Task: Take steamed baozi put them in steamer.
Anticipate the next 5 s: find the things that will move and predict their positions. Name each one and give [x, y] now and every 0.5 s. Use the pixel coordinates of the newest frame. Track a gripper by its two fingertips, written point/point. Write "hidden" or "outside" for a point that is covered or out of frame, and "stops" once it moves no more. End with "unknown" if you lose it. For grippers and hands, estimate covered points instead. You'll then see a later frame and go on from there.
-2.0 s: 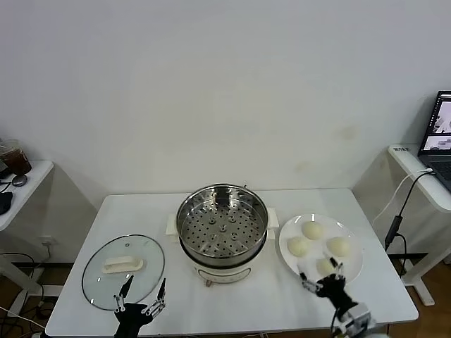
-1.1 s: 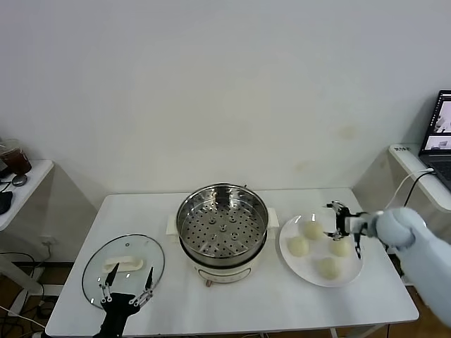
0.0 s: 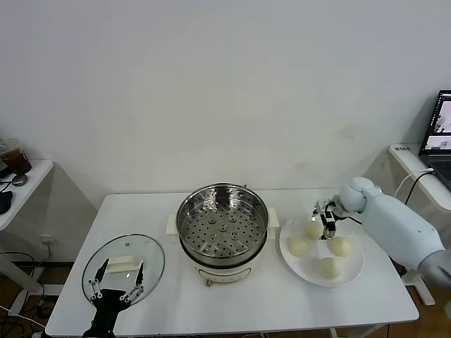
white steamed baozi: [313, 230] [313, 230] [314, 227] [301, 192] [251, 187] [223, 200] [219, 206] stops
robot's left gripper: [107, 258]/[140, 262] [105, 257]/[139, 260] [105, 256]/[139, 260] [104, 252]/[138, 256] [98, 251]/[133, 254] [94, 250]/[129, 253] [93, 250]/[128, 253] [91, 249]/[126, 251] [89, 246]/[125, 249] [89, 246]/[124, 249] [86, 248]/[122, 251]
robot's right gripper: [312, 220]/[318, 242] [310, 224]/[315, 239] [311, 218]/[315, 230] [285, 177]/[292, 191] [226, 189]/[239, 200] [212, 204]/[227, 209] [210, 209]/[228, 212] [208, 195]/[233, 202] [255, 178]/[273, 199] [303, 209]/[315, 233] [303, 227]/[314, 251]

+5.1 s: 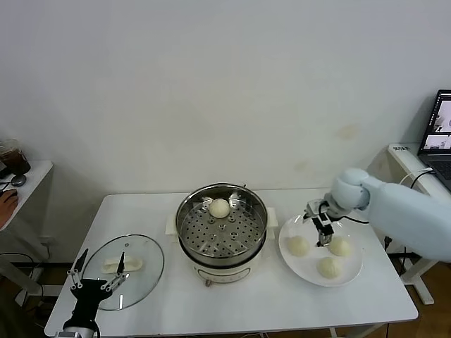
white steamed baozi: [298, 246] [298, 246] [298, 245] [303, 239] [291, 202] [239, 197] [205, 214] [199, 223] stops
robot's left gripper: [85, 248]/[121, 251] [83, 248]/[119, 250] [83, 248]/[119, 251] [85, 244]/[121, 247] [92, 240]/[127, 244] [86, 241]/[122, 244] [83, 241]/[119, 243] [82, 242]/[118, 244] [82, 240]/[117, 243] [86, 241]/[121, 244] [84, 243]/[119, 246]
robot's right gripper: [301, 230]/[312, 253] [295, 236]/[304, 259] [296, 242]/[301, 256] [305, 228]/[309, 240] [279, 186]/[283, 199] [224, 197]/[227, 212] [201, 214]/[203, 227] [197, 215]/[199, 236] [223, 198]/[229, 223] [299, 210]/[311, 236] [331, 241]/[343, 267]

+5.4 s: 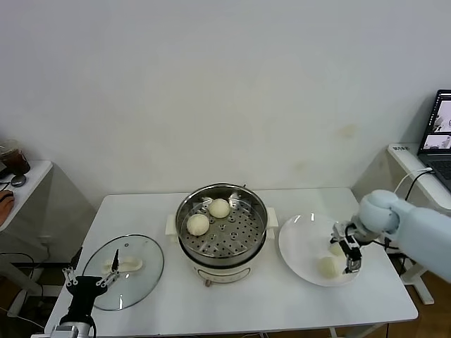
white steamed baozi: [328, 268] [329, 266] [329, 265] [326, 239] [285, 189] [228, 213] [221, 236] stops
robot's left gripper: [80, 246]/[115, 248] [79, 247]/[114, 249] [78, 247]/[114, 249] [77, 242]/[113, 244] [77, 241]/[112, 243] [68, 243]/[105, 245] [68, 244]/[104, 245] [70, 244]/[106, 245] [72, 242]/[108, 243] [79, 238]/[115, 241] [86, 239]/[120, 242]
robot's right gripper: [329, 254]/[340, 279] [322, 257]/[330, 279] [325, 262]/[330, 274] [317, 224]/[322, 235] [265, 189]/[274, 200] [217, 220]/[230, 227] [211, 244]/[226, 246] [213, 248]/[236, 249] [213, 208]/[240, 217] [269, 178]/[287, 201] [332, 205]/[342, 230]

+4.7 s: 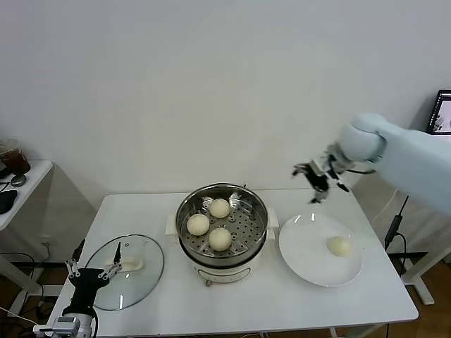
white steamed baozi: [339, 246] [339, 246] [339, 246] [339, 246] [341, 244] [321, 212] [285, 194] [246, 203] [241, 216] stops
robot's right gripper: [302, 185]/[316, 210] [341, 218]/[351, 243] [341, 230]/[348, 253] [337, 237]/[343, 259] [340, 240]/[344, 255] [333, 216]/[336, 231] [276, 184]/[280, 200] [242, 203]/[246, 219] [242, 212]/[245, 228] [241, 202]/[244, 227] [237, 189]/[234, 216]

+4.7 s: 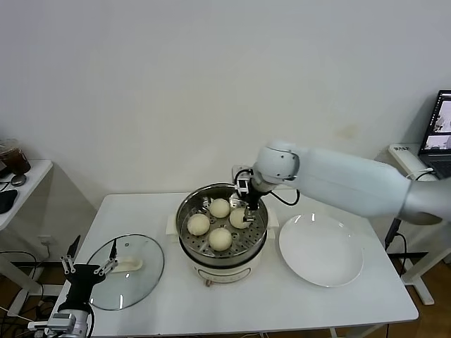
glass lid with white handle: [123, 272] [123, 272] [123, 272] [123, 272] [123, 272] [124, 271] [124, 270] [125, 269] [115, 265] [106, 253] [129, 226]
robot's left gripper: [78, 234]/[113, 237] [78, 236]/[113, 237] [78, 235]/[115, 237] [75, 240]/[104, 252] [107, 249]/[115, 266] [117, 253]/[119, 270] [118, 242]/[120, 259] [122, 241]/[123, 251] [116, 243]/[117, 245] [97, 228]/[98, 230] [122, 194]/[124, 196]
robot's right gripper: [241, 197]/[243, 223] [239, 182]/[231, 209] [280, 174]/[257, 195] [351, 221]/[321, 228] [361, 258]/[330, 260] [358, 268]/[327, 270] [355, 272]/[325, 274] [353, 273]/[323, 275] [350, 273]/[320, 276] [342, 274]/[313, 278] [333, 273]/[304, 278]

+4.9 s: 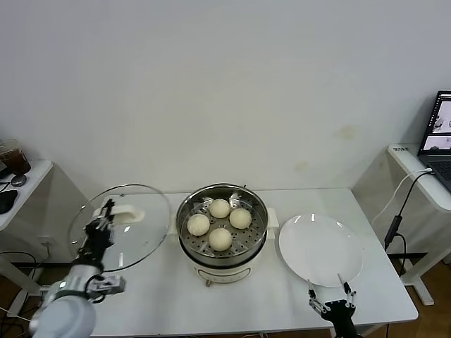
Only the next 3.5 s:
glass lid with white handle: [120, 227] [167, 219] [208, 214] [220, 219] stops
robot's left gripper: [110, 198]/[112, 200] [169, 183]/[170, 186] [205, 184]/[206, 187] [217, 190]/[217, 192] [221, 192]/[221, 194] [221, 192]/[221, 196] [210, 194]/[218, 211] [147, 236]/[179, 248]
robot's right gripper: [335, 273]/[306, 278] [327, 273]/[298, 279] [324, 273]/[296, 280] [322, 274]/[294, 281] [319, 275]/[292, 282] [319, 275]/[291, 283] [318, 276]/[291, 284] [314, 277]/[287, 285]

